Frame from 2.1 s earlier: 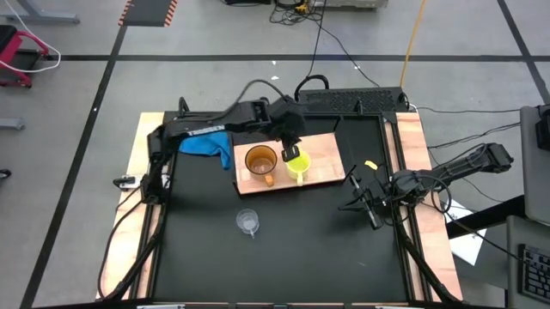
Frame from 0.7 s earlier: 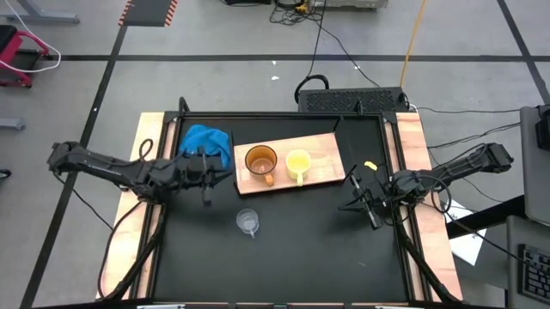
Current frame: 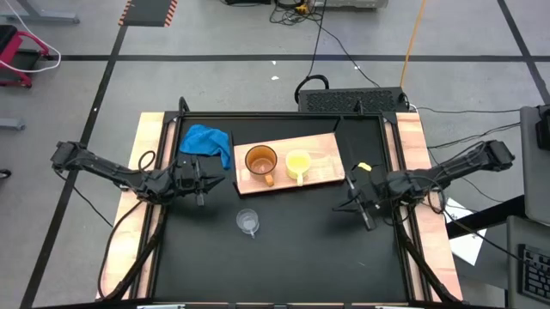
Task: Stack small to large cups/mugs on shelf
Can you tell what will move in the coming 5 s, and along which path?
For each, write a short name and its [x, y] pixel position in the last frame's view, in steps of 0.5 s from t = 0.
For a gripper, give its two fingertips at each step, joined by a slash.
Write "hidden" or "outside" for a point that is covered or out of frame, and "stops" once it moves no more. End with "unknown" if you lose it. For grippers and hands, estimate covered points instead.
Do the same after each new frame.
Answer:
right gripper: [332, 210]/[332, 208] [309, 216]/[308, 214] [290, 223]/[286, 216] [277, 225]/[272, 215] [271, 224]/[265, 215] [265, 224]/[260, 215] [260, 224]/[255, 215] [258, 228]/[252, 219] stops

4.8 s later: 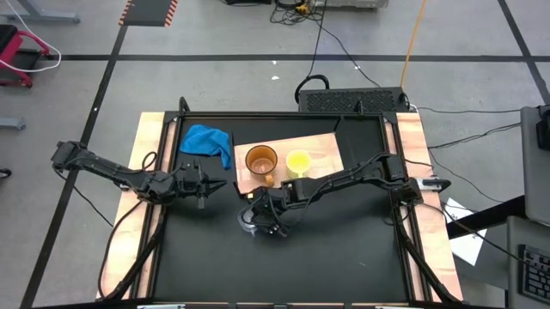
small clear plastic cup: [248, 221] [250, 221] [252, 222] [254, 223] [275, 214] [297, 205] [311, 200] [319, 192] [325, 181] [329, 170] [328, 168]
right gripper: [256, 226]/[253, 222] [258, 226]/[256, 223] [260, 227]/[258, 223] [262, 227]/[260, 224] [283, 221]/[281, 217] [304, 214]/[302, 210] [314, 210]/[313, 206] [317, 204]/[316, 201] [326, 188]/[326, 184] [330, 176]/[329, 173] [329, 173]/[328, 170]

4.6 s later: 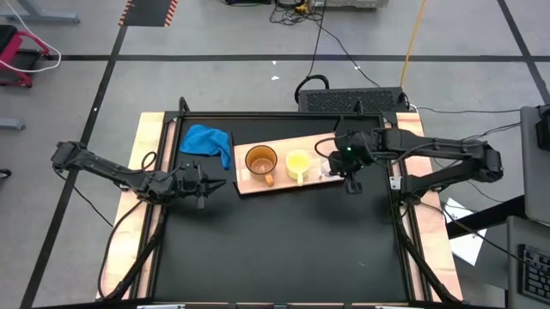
right gripper: [330, 174]/[329, 171] [328, 173]/[327, 170] [326, 172]/[326, 169] [326, 172]/[325, 168] [326, 173]/[325, 169] [326, 174]/[325, 169] [325, 174]/[325, 167] [328, 171]/[328, 163] [332, 167]/[331, 159] [348, 165]/[349, 159] [358, 173]/[359, 170]

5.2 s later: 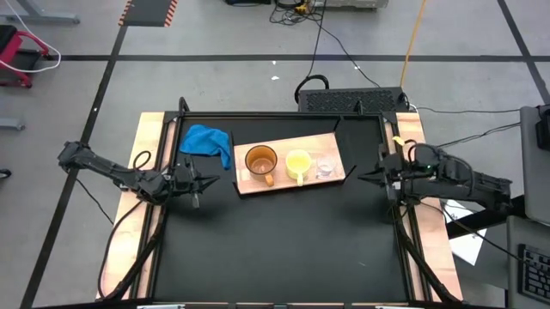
left gripper: [220, 178]/[220, 176] [216, 183]/[216, 181] [212, 185]/[212, 184] [214, 191]/[214, 189] [218, 190]/[218, 188] stops
right gripper: [357, 179]/[358, 176] [350, 192]/[350, 189] [343, 197]/[343, 195] [344, 197]/[344, 195] [343, 193]/[343, 191] stops

